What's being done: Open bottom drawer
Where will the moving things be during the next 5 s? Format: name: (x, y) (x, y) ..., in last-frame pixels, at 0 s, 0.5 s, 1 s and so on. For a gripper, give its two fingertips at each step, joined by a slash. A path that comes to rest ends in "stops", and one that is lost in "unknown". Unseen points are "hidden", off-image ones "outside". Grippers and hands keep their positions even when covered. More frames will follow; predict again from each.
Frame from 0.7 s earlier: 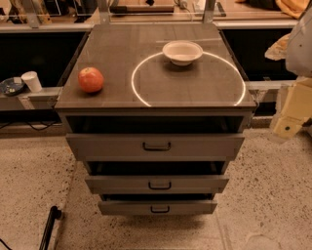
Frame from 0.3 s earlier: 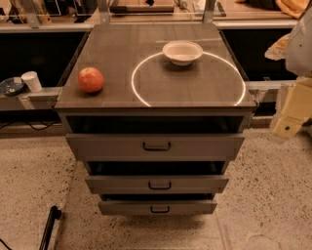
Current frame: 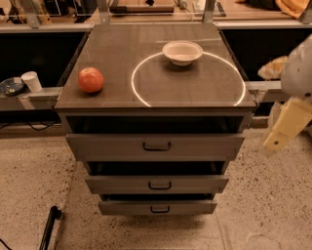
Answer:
robot gripper with yellow fingers: (259, 73)/(261, 153) (243, 120)/(240, 191) (236, 138)/(230, 206) (211, 162)/(206, 233) (200, 173)/(193, 243) (195, 183)/(188, 245) (189, 201)/(188, 248) (194, 205)/(193, 248) (192, 204)/(191, 248) stops

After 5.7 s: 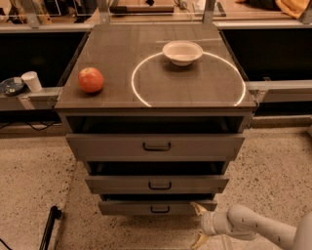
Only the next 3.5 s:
gray drawer with black handle: (157, 201) (157, 201) (157, 201) (157, 204) (157, 211) (157, 217) (157, 220) (157, 224)
robot gripper with yellow fingers: (191, 203)/(192, 248) (191, 201)/(191, 241) (192, 199)/(191, 233) (192, 202)/(191, 229) (191, 215)/(191, 231) (191, 222)/(191, 235) (192, 220)/(193, 241) (193, 218)/(194, 248)

